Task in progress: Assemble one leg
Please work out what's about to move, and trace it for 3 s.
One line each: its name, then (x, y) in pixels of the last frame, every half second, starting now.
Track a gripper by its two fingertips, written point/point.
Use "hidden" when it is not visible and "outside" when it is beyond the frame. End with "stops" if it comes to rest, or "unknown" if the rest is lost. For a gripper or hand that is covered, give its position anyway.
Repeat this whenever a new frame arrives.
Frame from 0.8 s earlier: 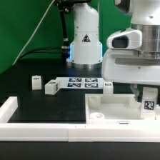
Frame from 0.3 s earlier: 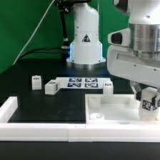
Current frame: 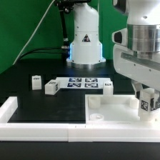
white table leg with markers: (148, 106) (149, 106) (149, 106) (149, 106) (148, 106) (146, 105) (140, 106)
white square tabletop: (124, 112) (124, 112) (124, 112) (124, 112) (123, 112) (121, 111) (116, 110)
gripper: (143, 100)/(153, 104) (138, 98)/outside (136, 102)/outside (140, 103)/(159, 100) (143, 102)/(156, 101) (139, 100)/(152, 103) (129, 98)/(140, 103)

